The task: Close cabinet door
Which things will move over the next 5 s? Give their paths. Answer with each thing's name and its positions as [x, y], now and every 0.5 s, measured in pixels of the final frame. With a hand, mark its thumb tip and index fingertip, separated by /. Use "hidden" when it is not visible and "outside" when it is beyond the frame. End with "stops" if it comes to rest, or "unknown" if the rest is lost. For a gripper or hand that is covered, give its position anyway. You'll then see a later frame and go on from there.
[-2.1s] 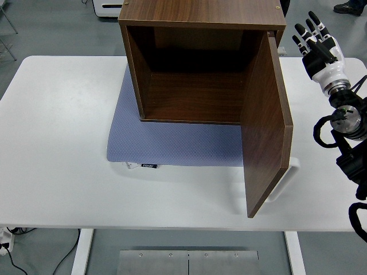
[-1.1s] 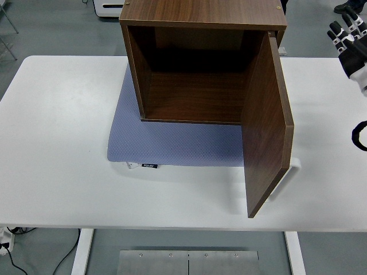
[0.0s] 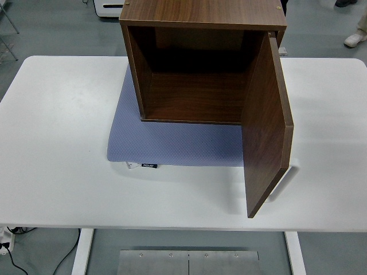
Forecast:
wooden cabinet door with white handle: [265, 122] [265, 122] [265, 122] [265, 122] [261, 122] [237, 116] [215, 108] [210, 103] [204, 96] [203, 91] [201, 84]
black and white robot hand: outside outside [337, 133]/[319, 100] [320, 132]/[301, 97] [301, 139]/[278, 104] [282, 139]/[257, 103] [267, 139]/[241, 103] [249, 136]/[222, 100] [231, 129]/[206, 96] [211, 130]/[189, 100] [194, 122]/[176, 97]

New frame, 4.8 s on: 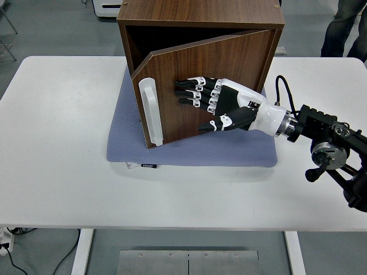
wooden cabinet door with white handle: [201, 86] [201, 81] [201, 77] stops
black and white robot hand: [199, 128]/[179, 101] [188, 115]/[172, 93] [173, 107]/[161, 86] [172, 101]/[163, 83] [171, 100]/[163, 84] [190, 112]/[178, 92] [241, 126]/[226, 100] [301, 120]/[288, 93] [337, 86]/[338, 55] [342, 59]/[354, 35] [329, 48]/[343, 31]

